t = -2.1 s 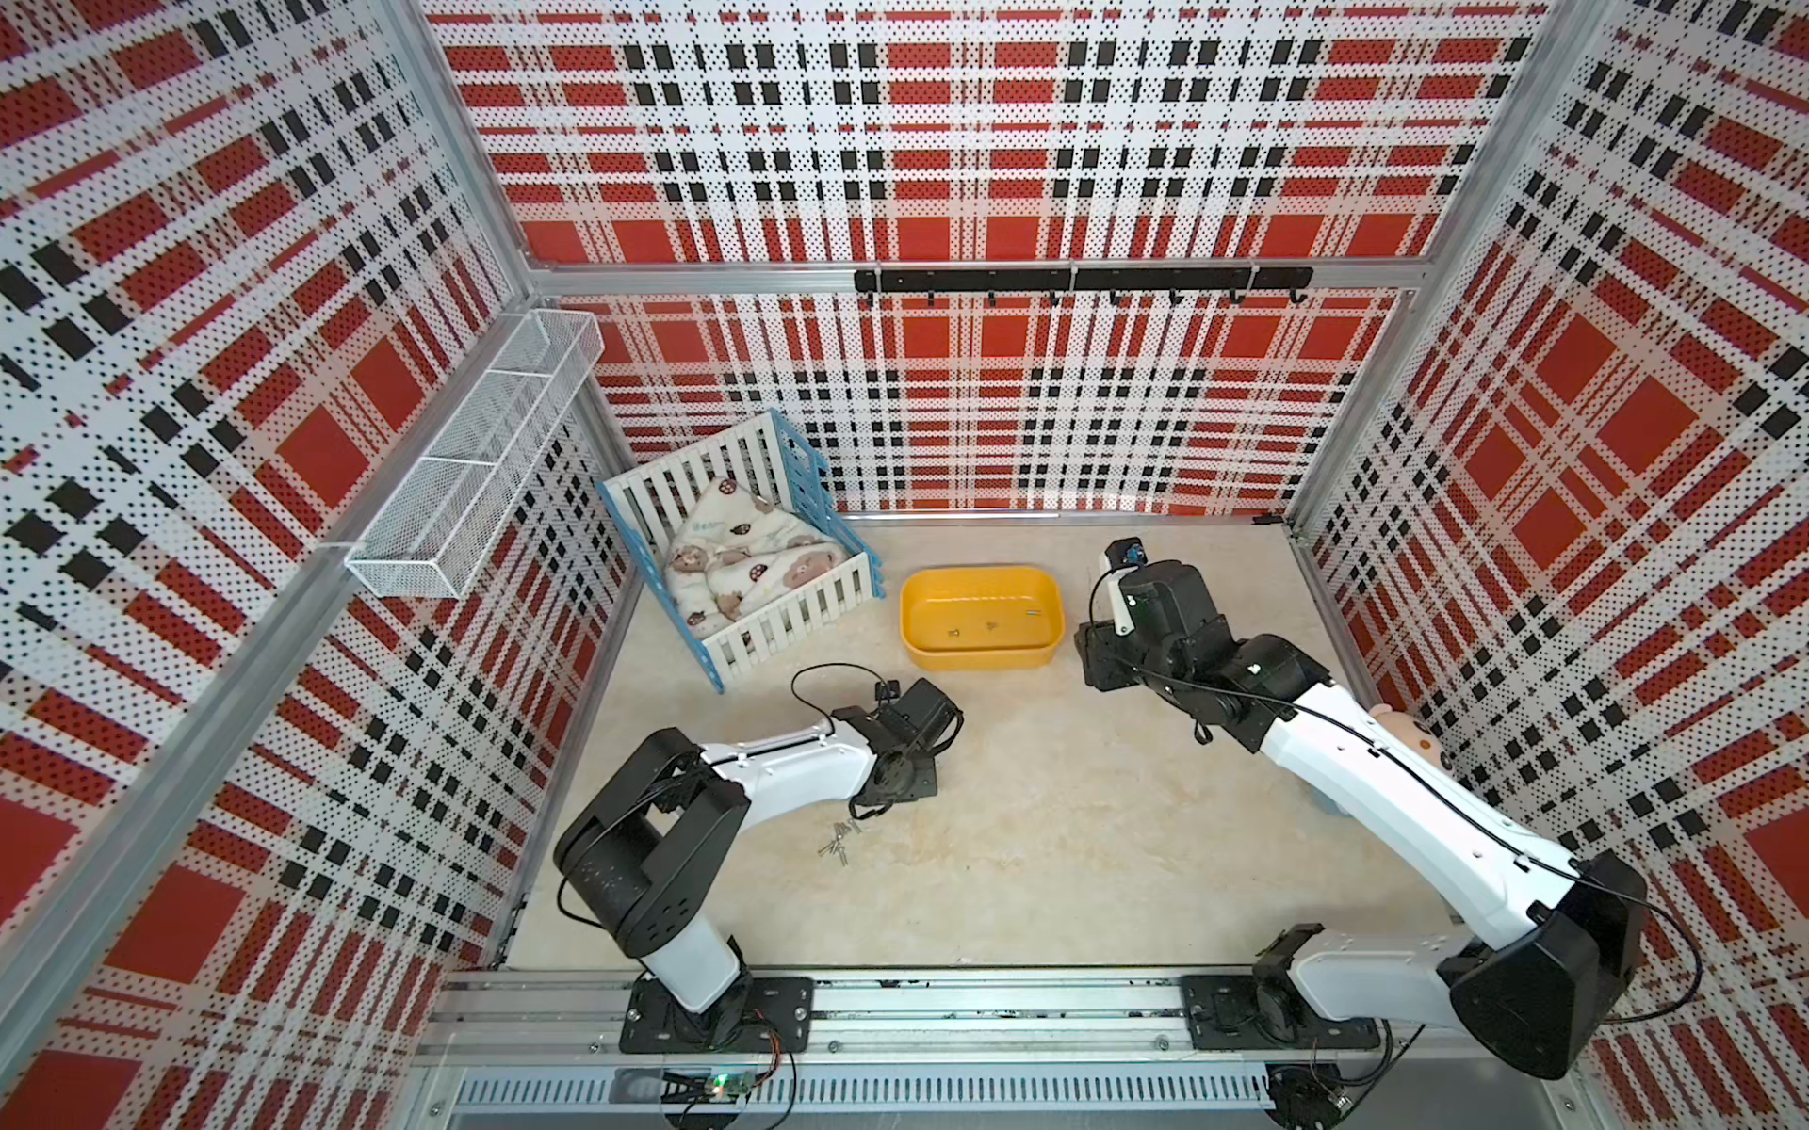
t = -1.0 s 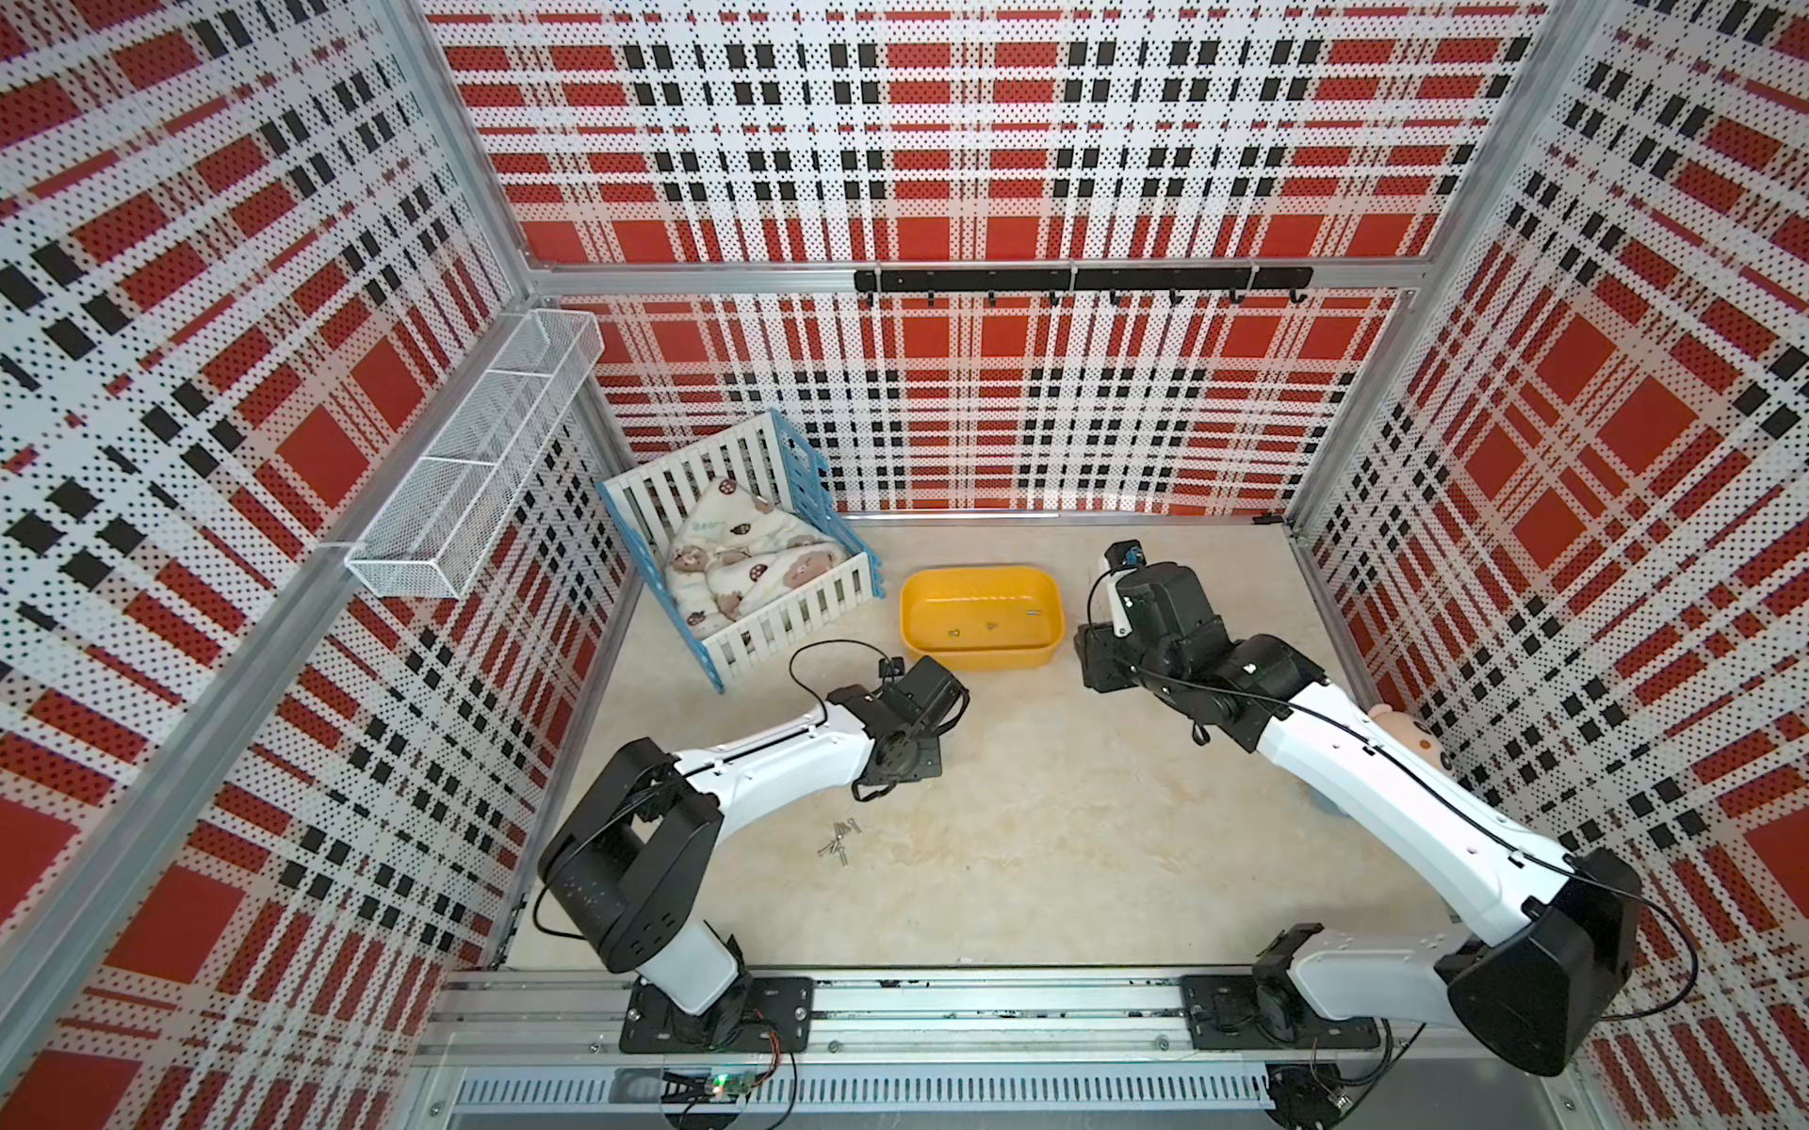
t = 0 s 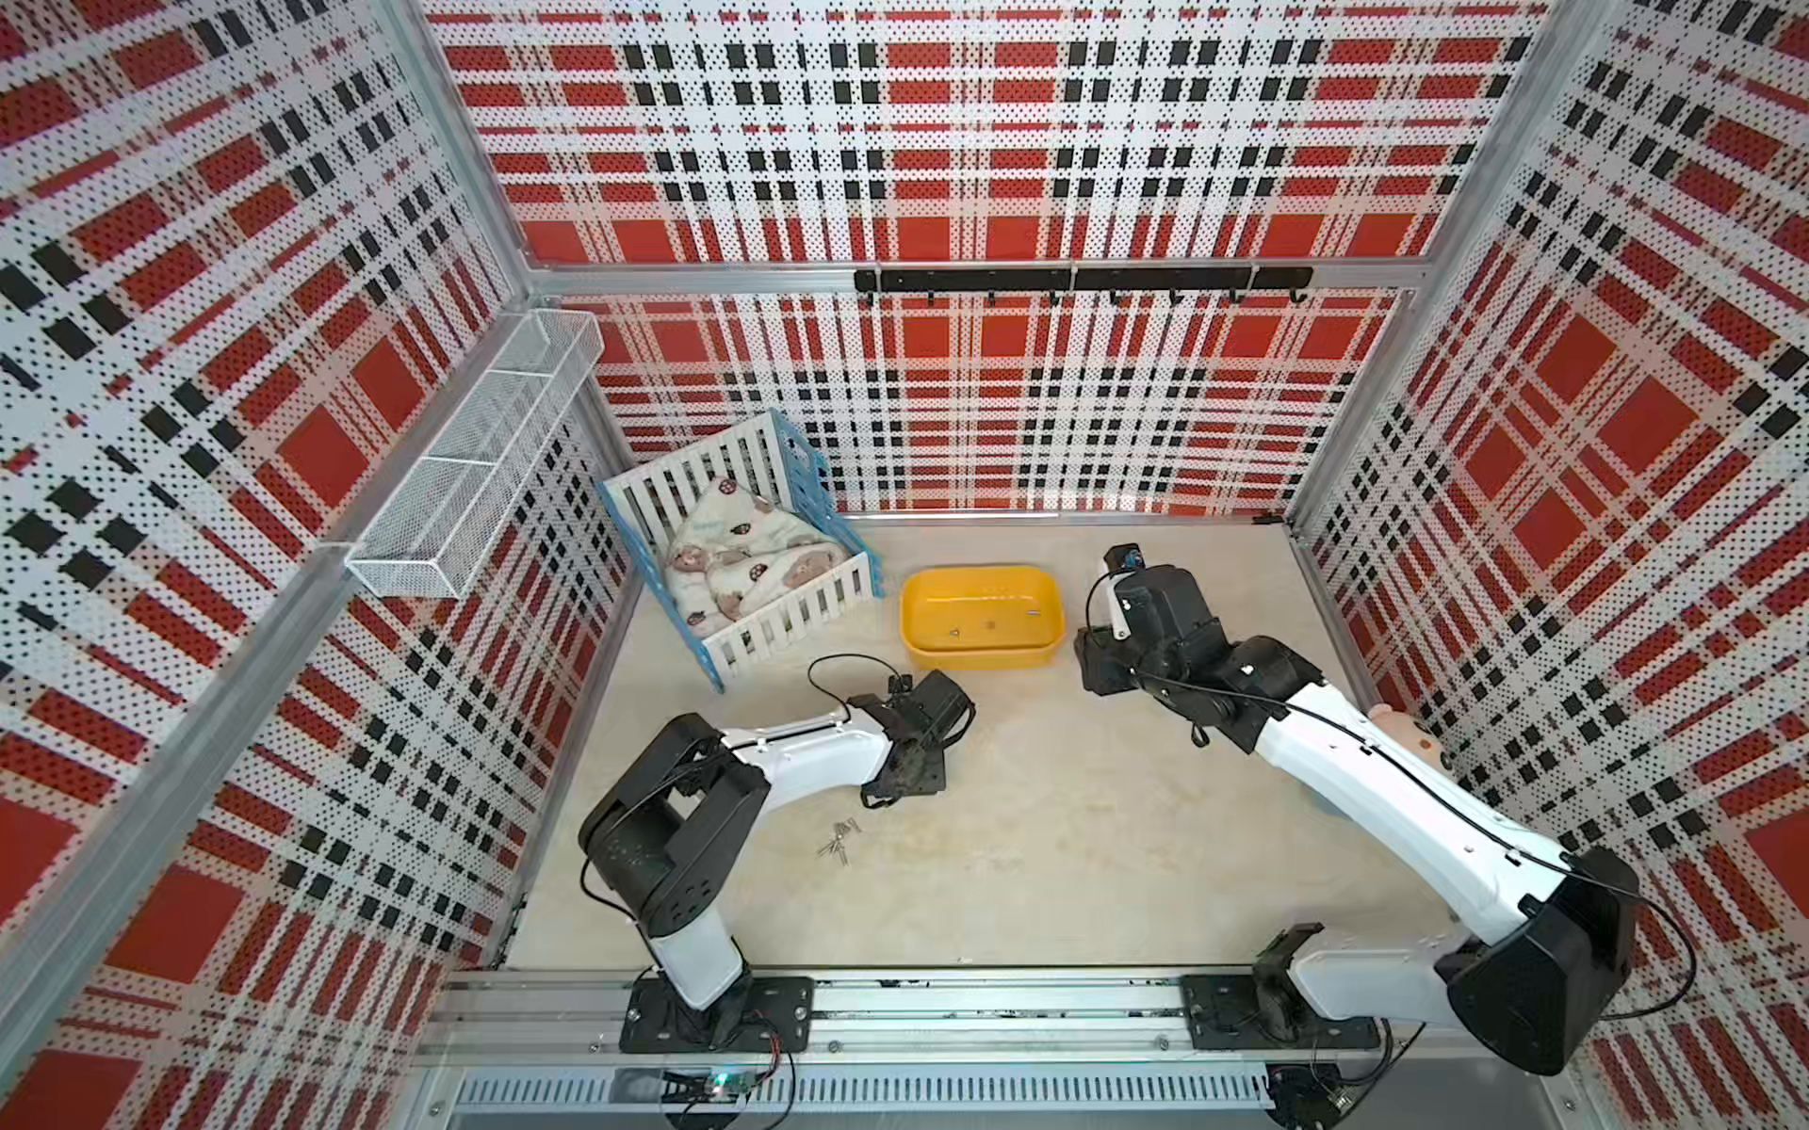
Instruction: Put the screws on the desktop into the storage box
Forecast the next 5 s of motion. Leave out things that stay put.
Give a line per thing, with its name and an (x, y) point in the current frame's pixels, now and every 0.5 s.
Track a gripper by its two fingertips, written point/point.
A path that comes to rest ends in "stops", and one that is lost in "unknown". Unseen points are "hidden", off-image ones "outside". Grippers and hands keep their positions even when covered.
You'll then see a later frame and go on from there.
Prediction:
left gripper: (904, 785)/(922, 783) (897, 779)/(914, 777) (890, 774)/(907, 771) (896, 764)/(912, 762) (910, 751)/(924, 751) (915, 749)/(923, 749) (917, 728)/(923, 728) (922, 697)/(928, 697) (929, 694)/(940, 694) (906, 749)/(926, 749) (915, 749)/(935, 749)
right gripper: (1091, 661)/(1097, 684) (1089, 662)/(1094, 685) (1086, 663)/(1092, 686) (1085, 664)/(1091, 686) (1085, 664)/(1091, 686) (1085, 664)/(1091, 686) (1085, 664)/(1091, 686) (1087, 663)/(1093, 685) (1093, 668)/(1099, 690) (1092, 708)/(1097, 731) (1095, 719)/(1101, 742)

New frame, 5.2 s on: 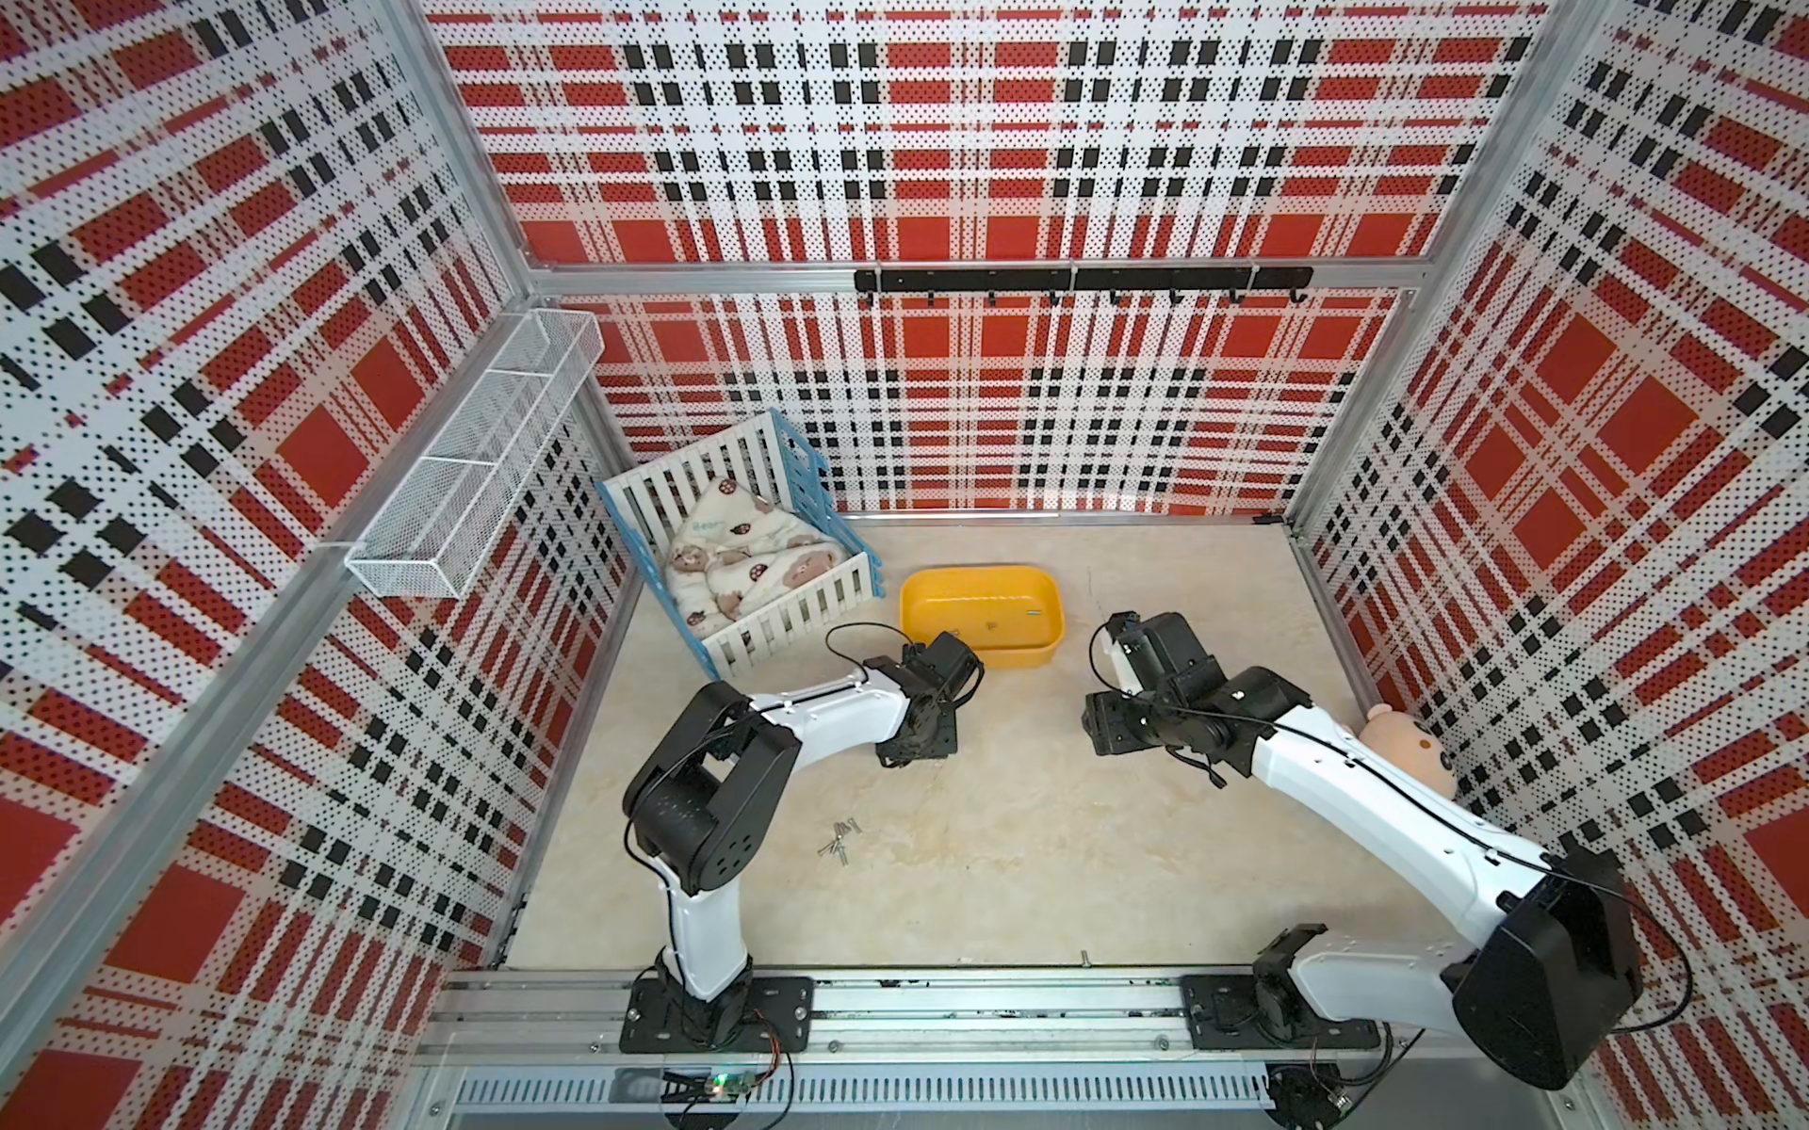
left gripper: (919, 749)/(939, 749) (934, 742)/(944, 742) (939, 740)/(944, 740) (945, 716)/(951, 716) (957, 660)/(962, 660) (962, 622)/(968, 622) (956, 626)/(968, 626) (944, 614)/(961, 613) (924, 588)/(941, 585) (850, 658)/(867, 655) (830, 676)/(847, 673)
right gripper: (1097, 723)/(1102, 746) (1097, 723)/(1102, 746) (1097, 723)/(1102, 746) (1097, 723)/(1102, 746) (1098, 723)/(1104, 746) (1100, 723)/(1105, 746) (1098, 722)/(1104, 745) (1090, 744)/(1096, 766) (1074, 802)/(1080, 825) (1068, 898)/(1071, 921) (1072, 925)/(1075, 945)

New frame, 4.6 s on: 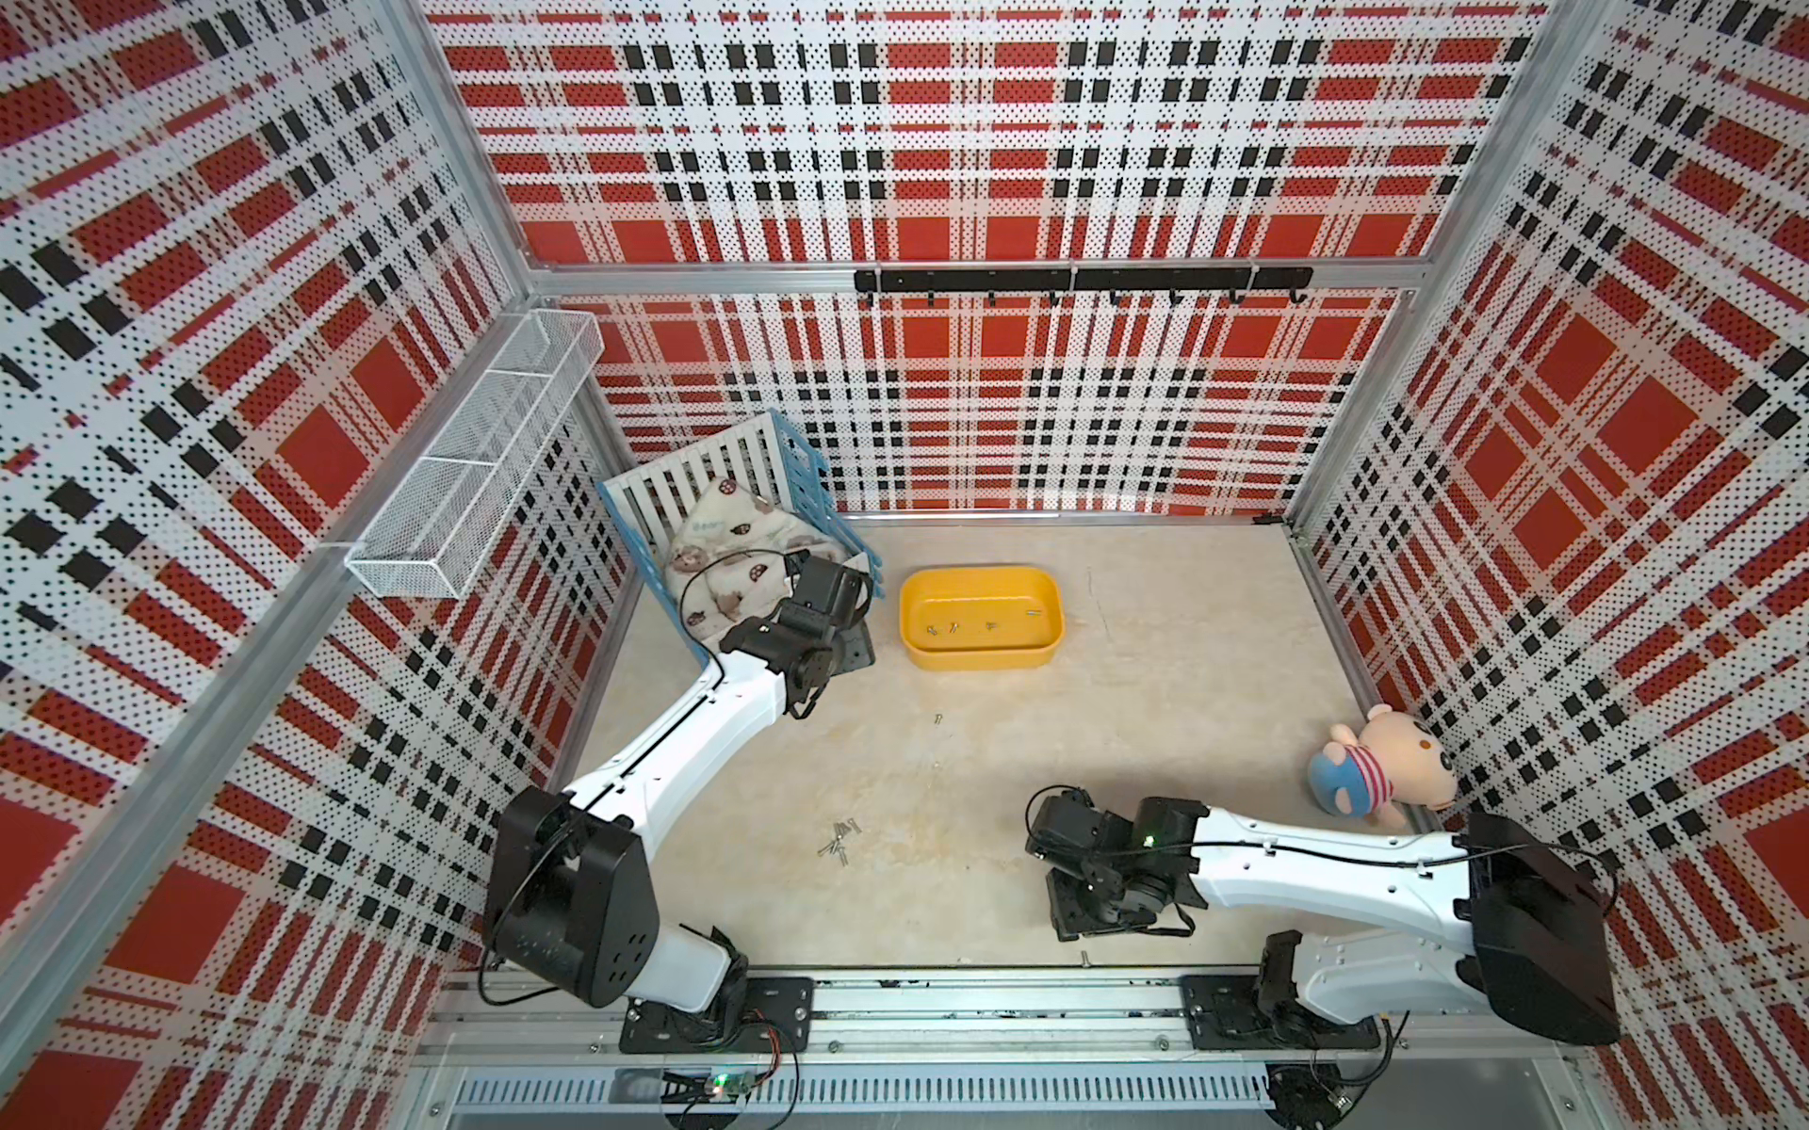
small metal screw: (1083, 958) hidden hidden hidden hidden (1071, 904) (1071, 904) hidden hidden hidden hidden
left gripper: (840, 667)/(856, 664) (828, 678)/(845, 675) (828, 681)/(845, 678) (828, 681)/(845, 678) (828, 681)/(845, 678) (822, 684)/(839, 681) (808, 685)/(825, 682) stops
right gripper: (1066, 907)/(1068, 929) (1074, 929)/(1077, 949) (1077, 941)/(1080, 958) (1080, 949)/(1080, 955) (1071, 938)/(1071, 944) (1047, 822)/(1048, 832) (1033, 752)/(1036, 769) (1054, 855)/(1055, 874) (1061, 896)/(1061, 915) stops

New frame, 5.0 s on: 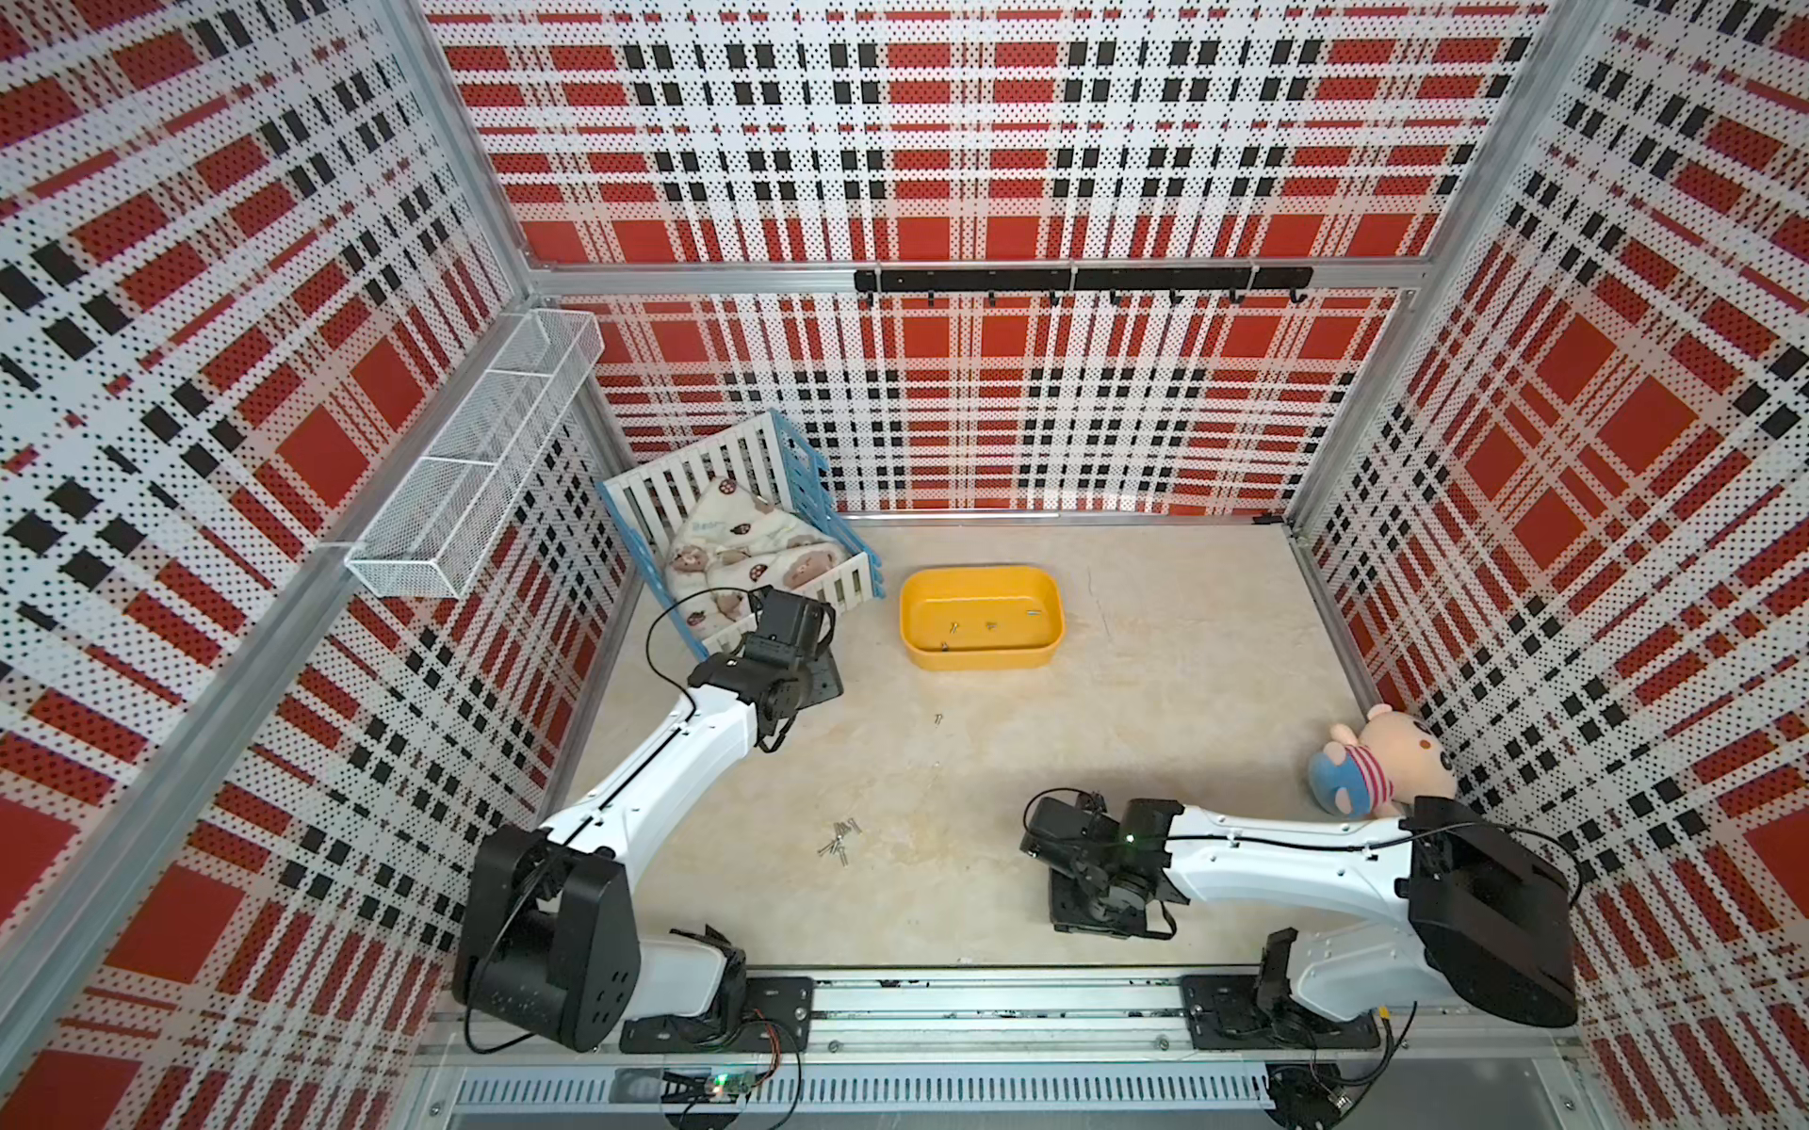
small metal screw: hidden hidden hidden (975, 737) (958, 711) (947, 694) (948, 691) (961, 698) hidden hidden hidden
left gripper: (808, 698)/(825, 695) (808, 698)/(825, 695) (806, 696)/(823, 694) (803, 695)/(820, 692) (801, 699)/(818, 696) (830, 720)/(848, 717) (880, 740)/(900, 738) (919, 720)/(939, 720) (933, 720)/(950, 720) stops
right gripper: (1068, 907)/(1068, 915) (1068, 910)/(1068, 915) (1043, 821)/(1043, 827) (1017, 732)/(1017, 738) (1004, 654)/(1004, 662) (997, 636)/(997, 649) (999, 654)/(999, 671) (1031, 663)/(1031, 680) (1052, 670)/(1052, 686) stops

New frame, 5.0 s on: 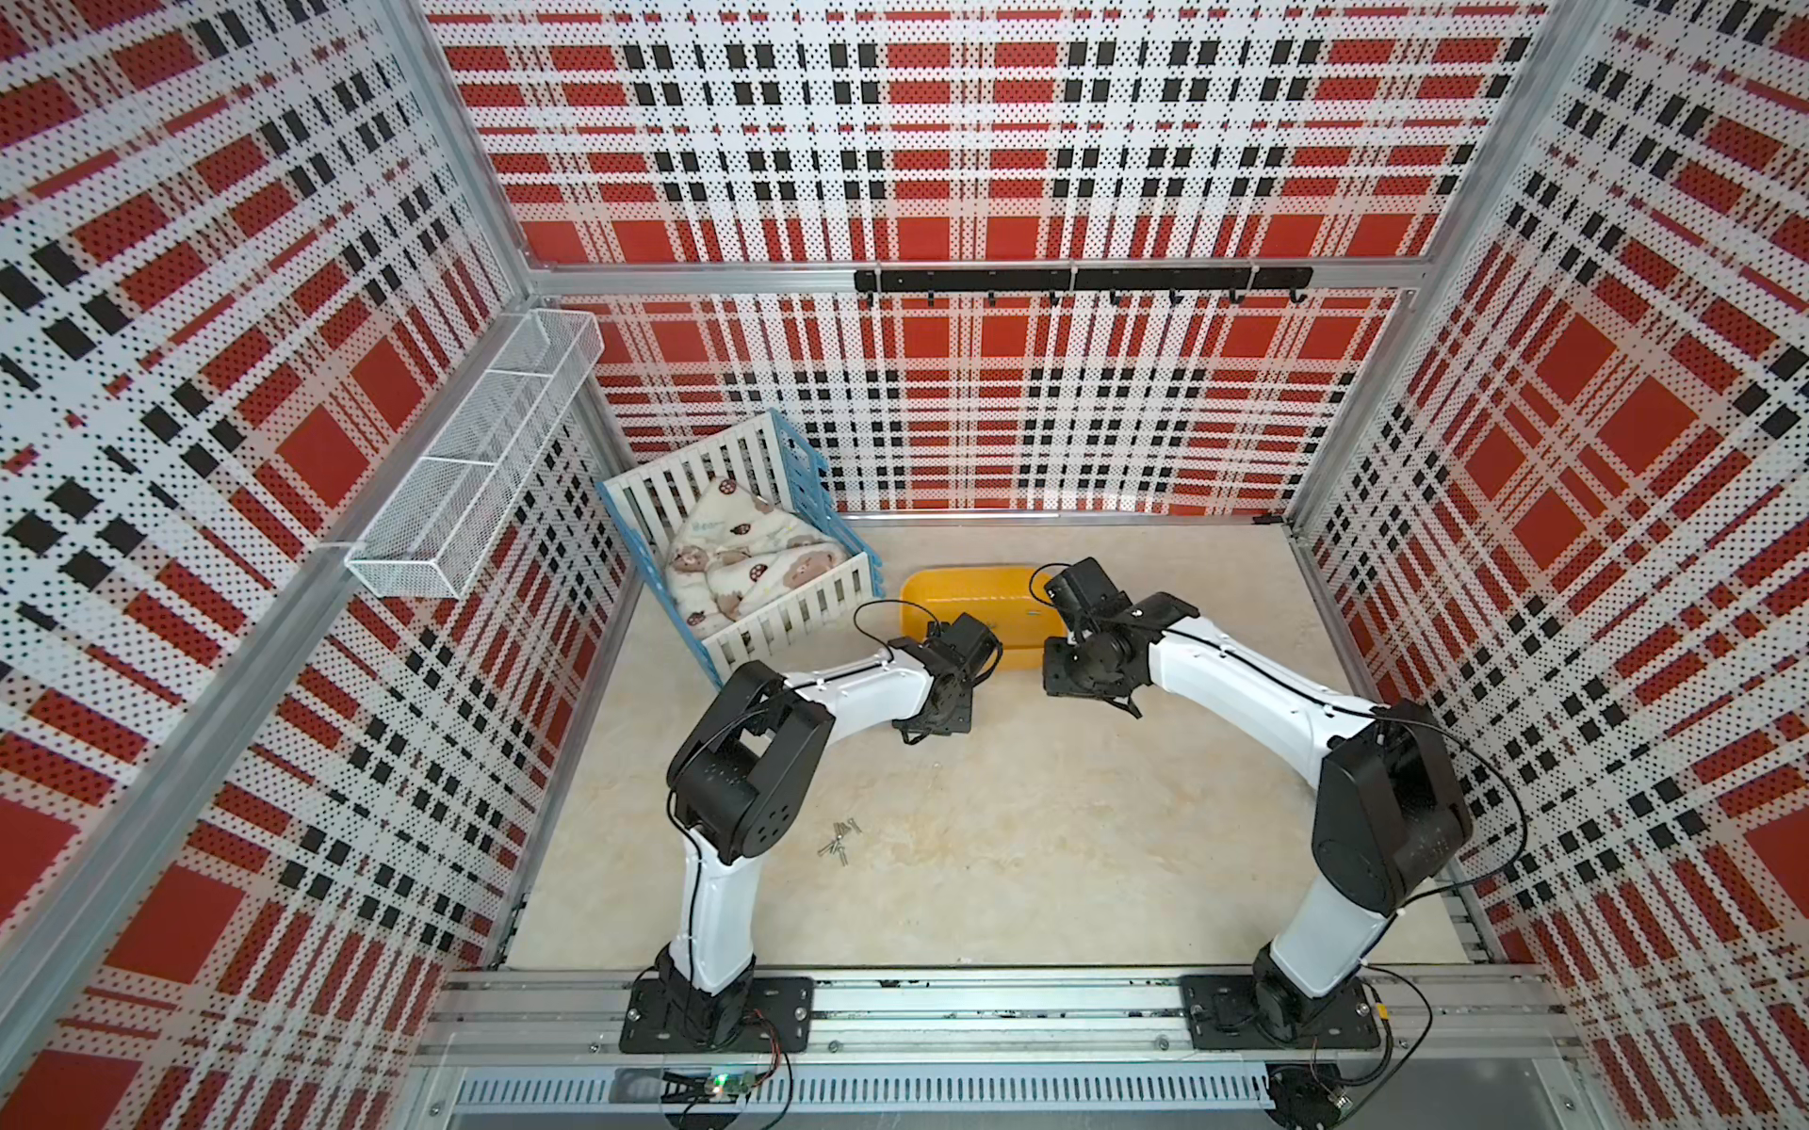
left gripper: (944, 726)/(950, 726) (961, 647)/(967, 647) (963, 630)/(969, 630) (962, 632)/(976, 632) (961, 601)/(978, 601) (864, 624)/(881, 621) (752, 665)/(768, 658) (695, 692)/(709, 684) stops
right gripper: (1054, 670)/(1054, 686) (1066, 670)/(1066, 686) (1070, 667)/(1070, 684) (1071, 667)/(1071, 684) (1067, 669)/(1067, 686) (990, 695)/(993, 712) (901, 747)/(909, 763) (850, 804)/(862, 819) (841, 824)/(855, 838) stops

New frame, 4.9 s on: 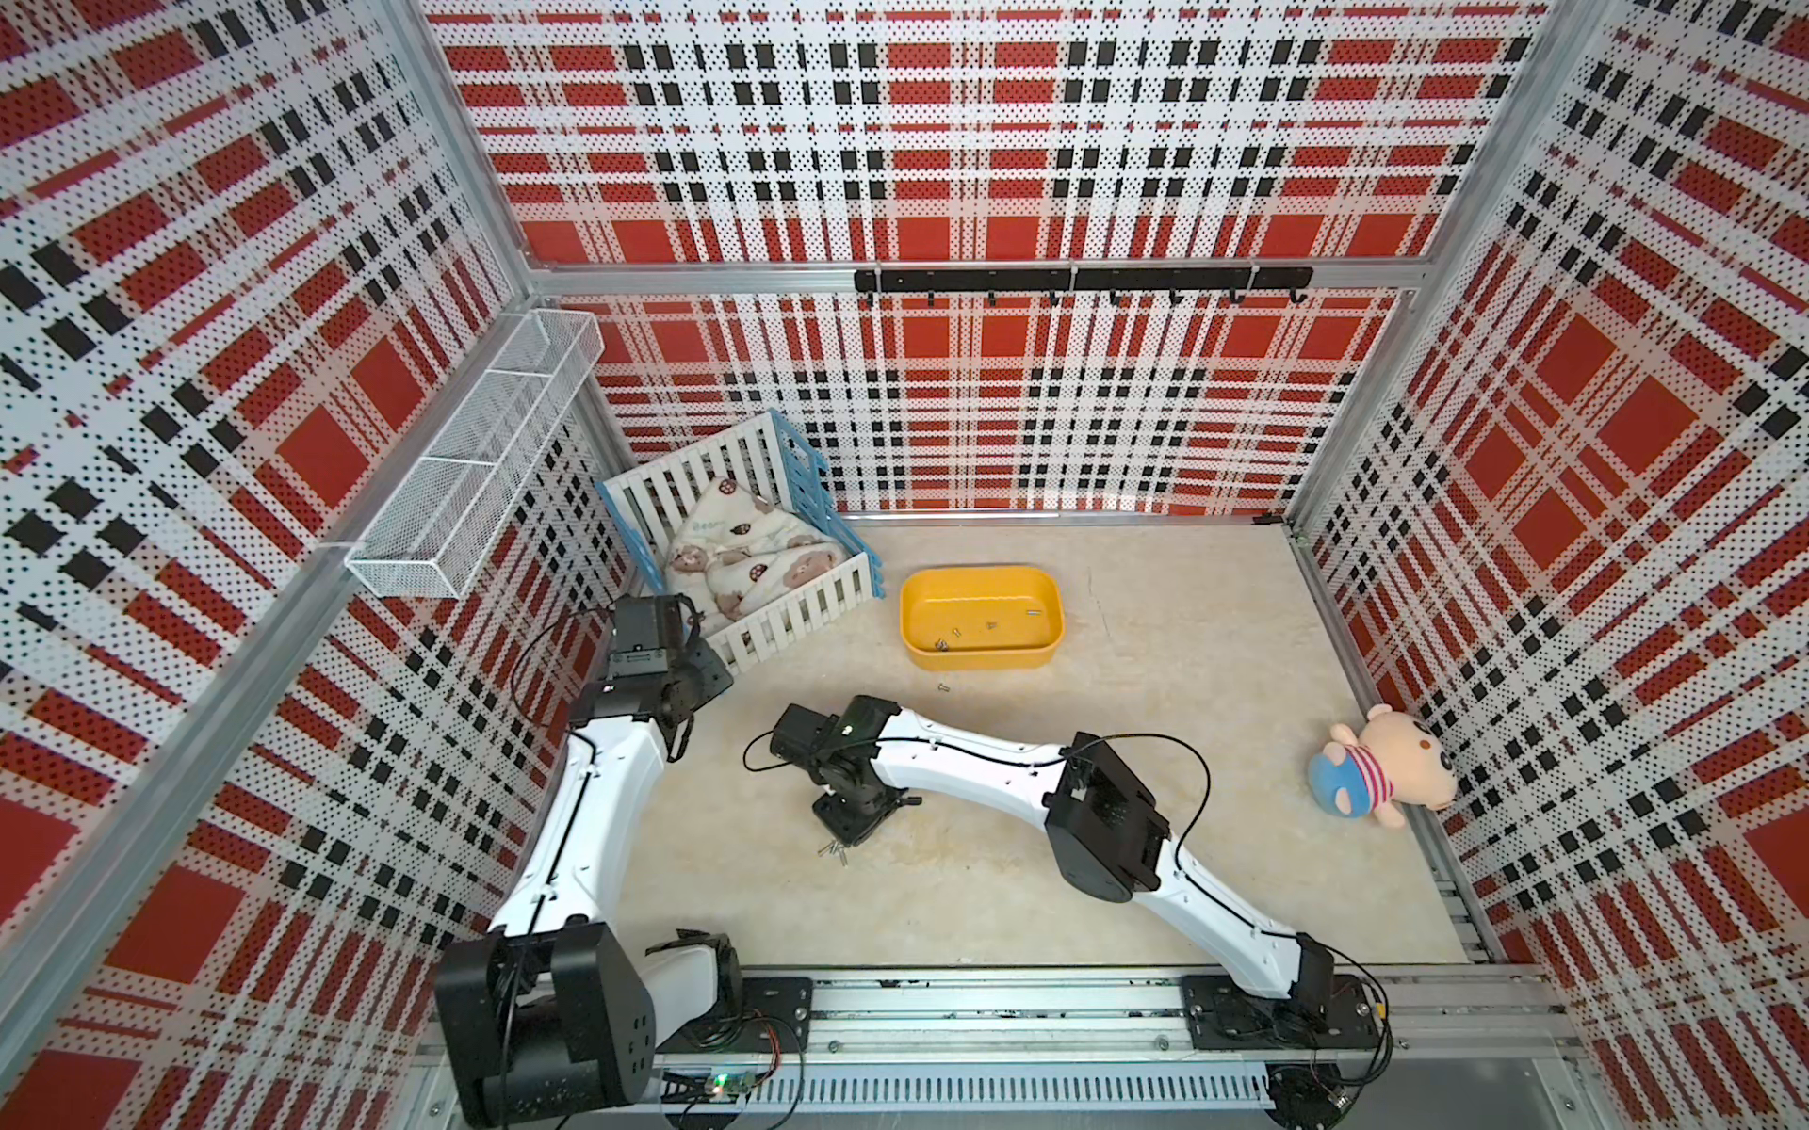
left gripper: (704, 692)/(718, 684) (704, 694)/(718, 686) (717, 697)/(732, 689) (737, 700)/(754, 692) (745, 697)/(762, 689) (752, 695)/(769, 686) (760, 698)/(777, 689) (834, 751)/(851, 746) (854, 796)/(871, 788) (857, 825)/(874, 817) (855, 835)/(872, 827)
right gripper: (840, 828)/(845, 833) (864, 814)/(869, 819) (918, 722)/(921, 728) (980, 609)/(980, 614) (990, 614)/(990, 621) (998, 619)/(998, 627) (1001, 610)/(1001, 627) (1060, 548)/(1060, 568) (1100, 613)/(1100, 632) (1117, 642)/(1117, 662) (1117, 644)/(1117, 664)

